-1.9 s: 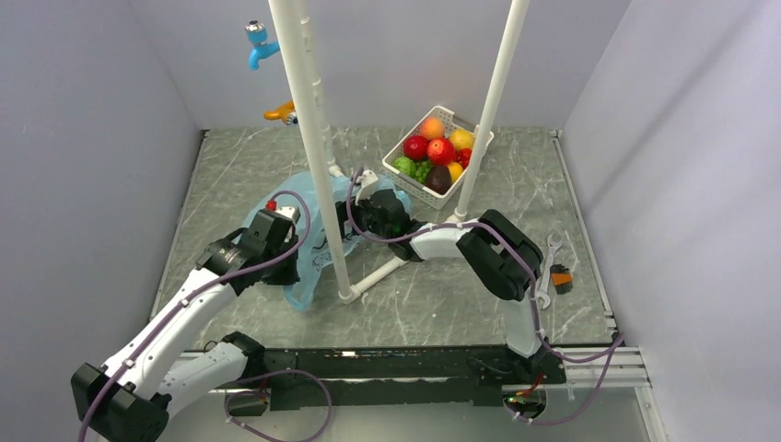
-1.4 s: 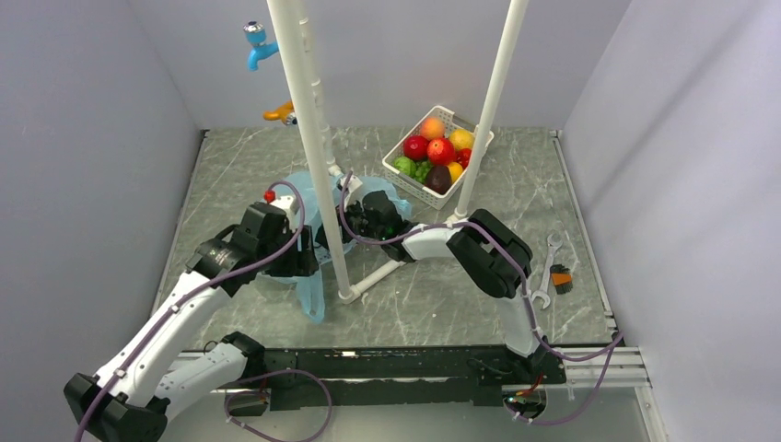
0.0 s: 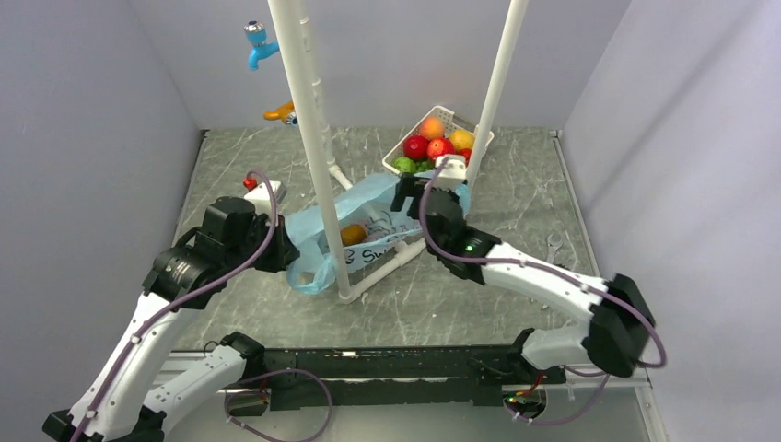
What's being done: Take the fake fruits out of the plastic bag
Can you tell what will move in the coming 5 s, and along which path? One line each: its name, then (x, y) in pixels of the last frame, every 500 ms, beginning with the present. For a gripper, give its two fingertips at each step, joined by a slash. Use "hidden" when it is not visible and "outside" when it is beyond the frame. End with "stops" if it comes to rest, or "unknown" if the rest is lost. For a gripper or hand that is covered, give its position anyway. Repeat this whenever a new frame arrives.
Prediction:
light blue plastic bag: (364, 228) (368, 232) (370, 234) (362, 229) (358, 227) (346, 227) (323, 228) (326, 227) (317, 227) (311, 224) (308, 224)
robot's left gripper: (299, 252)/(299, 252) (320, 272)/(320, 272) (332, 271)/(332, 271) (329, 275)/(329, 275) (329, 275)/(329, 275) (343, 256)/(343, 256) (342, 257)/(342, 257) (323, 268)/(323, 268) (307, 276)/(307, 276) (316, 273)/(316, 273) (309, 272)/(309, 272)
robot's right gripper: (400, 183)/(435, 186) (359, 244)/(383, 231) (345, 239)/(366, 232) (330, 254)/(356, 240) (318, 246)/(343, 226) (299, 240)/(320, 215) (284, 236)/(304, 216) (315, 220)/(333, 211) (324, 227)/(344, 215) (291, 244)/(309, 222) (325, 220)/(347, 213)

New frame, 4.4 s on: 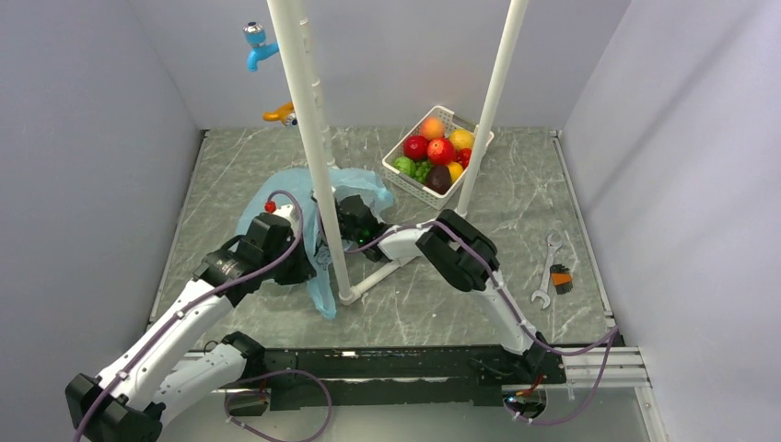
light blue plastic bag: (312, 223) (307, 224) (317, 222) (334, 219) (363, 232) (375, 231) (392, 215) stops
orange-brown fake fruit: hidden hidden hidden (325, 228) (358, 233) (369, 234) (377, 228) (362, 226) hidden hidden (356, 238)
robot's left gripper: (315, 273)/(315, 273) (312, 271)/(312, 271) (299, 275)/(299, 275) (281, 256)/(281, 256) (326, 263)/(326, 263) (340, 270)/(340, 270) (324, 261)/(324, 261) (326, 242)/(326, 242) (323, 248)/(323, 248) (324, 255)/(326, 256) (340, 251)/(340, 251)
robot's right gripper: (294, 242)/(312, 220) (312, 224)/(335, 215) (364, 219)/(368, 218) (408, 181)/(414, 182) (428, 210)/(446, 208) (381, 247)/(404, 236) (406, 223)/(431, 219) (407, 283)/(433, 280) (435, 290)/(468, 299) (414, 301)/(433, 298) (390, 258)/(397, 255)

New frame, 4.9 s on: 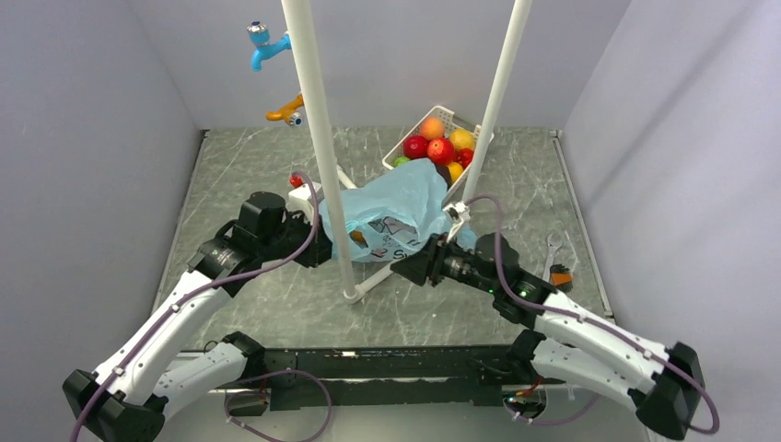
light blue plastic bag: (389, 216) (389, 214) (380, 220) (373, 223) (371, 220) (367, 216) (375, 220) (376, 221) (349, 217) (331, 214) (318, 213)
robot's left gripper: (339, 251)/(339, 251) (339, 249)/(339, 249) (336, 240)/(336, 240) (318, 250)/(333, 256) (317, 271)/(317, 271) (311, 275)/(311, 275) (327, 272)/(327, 272) (327, 276)/(327, 276) (331, 276)/(331, 276) (296, 261)/(327, 269) (255, 244)/(286, 237)
robot's right gripper: (392, 264)/(399, 260) (389, 220)/(399, 219) (380, 296)/(383, 293) (387, 247)/(408, 239) (393, 236)/(419, 230) (400, 232)/(428, 225) (388, 283)/(410, 262) (390, 265)/(399, 260) (354, 240)/(364, 235) (344, 238)/(356, 230) (336, 243)/(346, 234)

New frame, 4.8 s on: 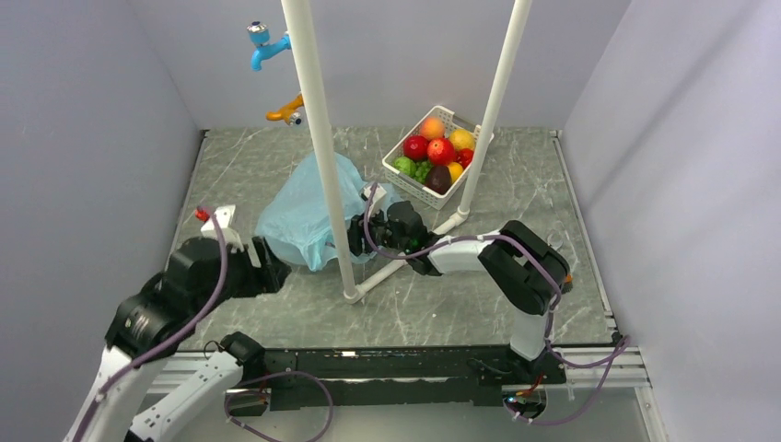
robot's left gripper: (260, 268)/(290, 266) (244, 224)/(258, 216) (267, 230)/(279, 222) (287, 226)/(301, 220) (297, 230)/(310, 225) (298, 231)/(312, 227) (296, 233)/(311, 228) (292, 235)/(310, 229) (287, 235)/(305, 229) (300, 234)/(315, 229) (305, 235)/(319, 229)
robot's right gripper: (337, 240)/(347, 231) (332, 243)/(344, 233) (325, 243)/(338, 231) (321, 238)/(338, 225) (317, 229)/(337, 215) (312, 222)/(326, 212) (310, 225)/(328, 211) (317, 227)/(320, 225) (328, 214)/(331, 212) (318, 241)/(333, 229) (307, 237)/(323, 221)

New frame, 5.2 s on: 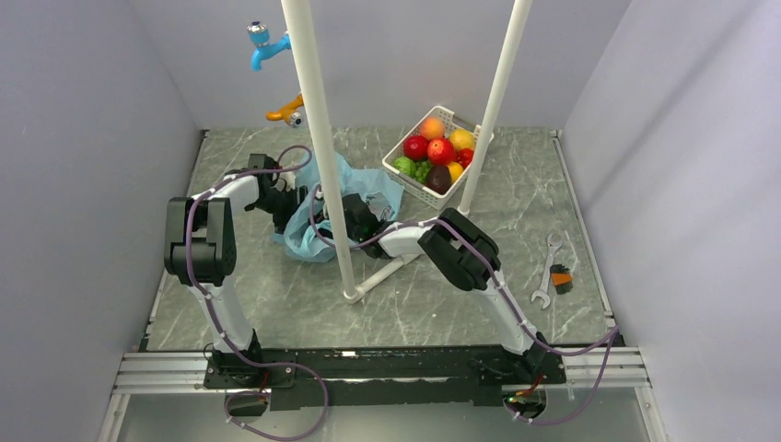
light blue plastic bag: (333, 208) (326, 208) (323, 209) (323, 210) (321, 213) (325, 216) (326, 222) (323, 228) (318, 229) (310, 228) (296, 231)
robot's left gripper: (304, 235)/(319, 229) (290, 235)/(310, 228) (286, 234)/(308, 227) (273, 239)/(299, 232) (262, 243)/(292, 233) (297, 266)/(324, 255) (288, 278)/(302, 271) (286, 281)/(286, 281) (295, 285)/(295, 285) (275, 288)/(275, 288) (291, 293)/(291, 293)
robot's right gripper: (309, 237)/(322, 224) (329, 224)/(335, 219) (354, 219)/(356, 218) (388, 210)/(389, 210) (367, 230)/(379, 225) (326, 254)/(338, 247) (320, 260)/(327, 257) (307, 255)/(314, 249) (298, 253)/(312, 244) (336, 228)/(355, 225) (384, 195)/(403, 197)

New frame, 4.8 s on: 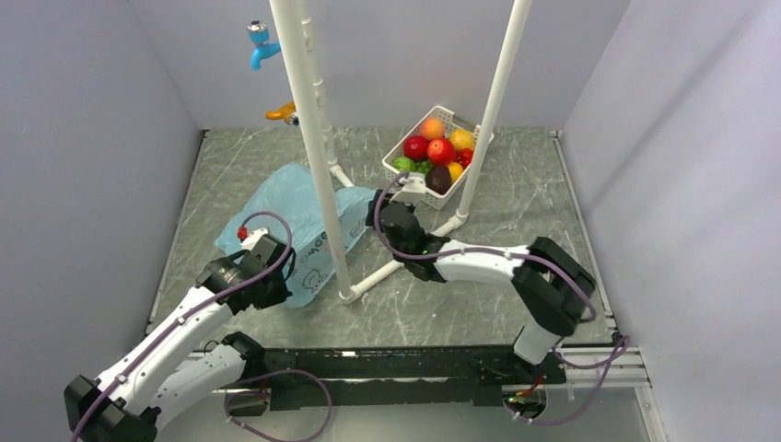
light blue plastic bag: (295, 232) (297, 230) (297, 227) (295, 225) (295, 227) (295, 230) (297, 229) (328, 216) (344, 219) (340, 226) (343, 225)
robot's left gripper: (281, 297)/(281, 297) (282, 294)/(314, 287) (269, 291)/(303, 280) (265, 277)/(289, 269) (273, 273)/(281, 272) (278, 269)/(278, 269) (282, 265)/(282, 265) (290, 256)/(290, 256) (296, 262)/(296, 262) (305, 275)/(305, 275) (297, 274)/(318, 277)
robot's right gripper: (370, 202)/(389, 203) (370, 214)/(400, 203) (350, 217)/(369, 190) (342, 217)/(358, 191) (354, 229)/(371, 199) (354, 236)/(370, 206) (364, 228)/(382, 202) (396, 187)/(397, 187) (405, 226)/(427, 220) (392, 252)/(414, 236) (366, 271)/(372, 267)

